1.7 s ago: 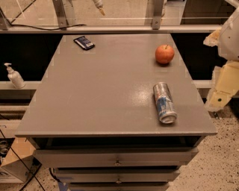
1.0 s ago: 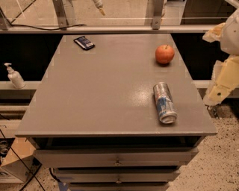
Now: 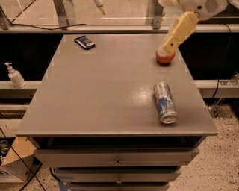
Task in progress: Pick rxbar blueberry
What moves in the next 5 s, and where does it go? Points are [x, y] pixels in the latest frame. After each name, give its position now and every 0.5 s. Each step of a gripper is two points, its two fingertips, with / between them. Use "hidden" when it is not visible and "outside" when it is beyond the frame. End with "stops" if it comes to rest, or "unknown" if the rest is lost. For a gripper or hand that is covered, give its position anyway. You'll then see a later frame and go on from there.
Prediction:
robot gripper: [160, 53]/[160, 2] [159, 55]/[166, 4] [145, 53]/[159, 9] [128, 50]/[146, 13] [114, 49]/[133, 17] [101, 48]/[120, 21] [96, 49]/[115, 23] [92, 49]/[112, 25] [83, 47]/[105, 29] [77, 44]/[98, 28] [73, 43]/[93, 29]

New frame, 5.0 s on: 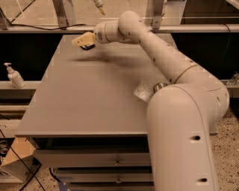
dark blue rxbar snack bar: [84, 43] [84, 43] [84, 43] [84, 43] [83, 43] [80, 43] stops
robot gripper: [73, 43]/[93, 29] [72, 45]/[91, 30] [71, 46]/[90, 31] [71, 48]/[89, 33] [74, 48]/[86, 37] [77, 47]/[84, 40] stops

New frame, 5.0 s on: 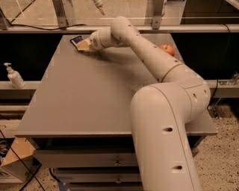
dark blue rxbar snack bar: [79, 43] [79, 43] [79, 43] [79, 43] [79, 43] [79, 43] [78, 43] [77, 42] [74, 42] [73, 43] [76, 38]
robot gripper: [77, 47]/[84, 41] [77, 47]/[84, 41] [75, 48]/[84, 39] [72, 49]/[86, 37] [69, 51]/[87, 35] [70, 51]/[87, 36] [75, 48]/[84, 40] [80, 45]/[82, 42] [79, 45]/[81, 42] [79, 45]/[81, 42] [80, 37]/[82, 34]

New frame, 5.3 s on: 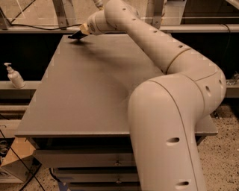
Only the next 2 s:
dark blue rxbar snack bar: [79, 34] [88, 37] [96, 47] stops
robot gripper: [80, 29]/[82, 26] [81, 15]/[83, 13] [81, 2]/[83, 0] [80, 4]/[81, 2] [79, 9]/[80, 6]

